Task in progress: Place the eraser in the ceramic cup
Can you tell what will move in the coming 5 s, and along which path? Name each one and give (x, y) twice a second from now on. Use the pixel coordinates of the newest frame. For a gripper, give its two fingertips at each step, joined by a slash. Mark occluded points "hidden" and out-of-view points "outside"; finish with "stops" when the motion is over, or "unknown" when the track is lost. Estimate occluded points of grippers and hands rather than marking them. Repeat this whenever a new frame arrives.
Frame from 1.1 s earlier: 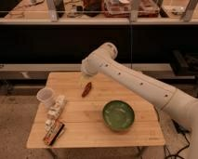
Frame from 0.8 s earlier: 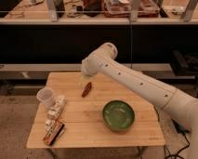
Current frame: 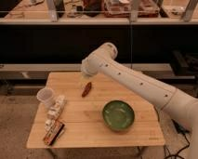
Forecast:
orange and black eraser: (54, 133) (54, 133) (54, 133) (54, 133) (54, 133) (54, 133) (53, 133) (53, 133) (52, 134) (51, 134) (50, 131)
robot's right gripper: (84, 65)/(82, 85) (84, 65)/(82, 85) (80, 69)/(79, 90) (59, 91)/(66, 113) (62, 106)/(71, 126) (58, 111)/(69, 131) (56, 112)/(67, 131) (55, 115)/(66, 132) (53, 116)/(65, 133) (56, 122)/(62, 130) (58, 124)/(59, 125)

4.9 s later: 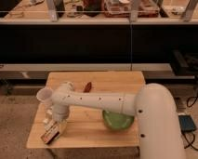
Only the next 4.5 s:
orange and black eraser: (51, 134) (46, 119) (55, 104) (54, 95) (47, 89) (43, 86) (41, 89) (41, 93) (41, 97) (41, 97)
robot's right gripper: (58, 125)/(60, 126) (57, 115)/(58, 117) (65, 103)/(66, 105) (66, 94)/(67, 96) (57, 87)/(57, 88) (53, 84)/(54, 86) (51, 87)/(51, 88) (48, 89)/(49, 94) (49, 87)/(50, 102) (50, 86)/(52, 102)

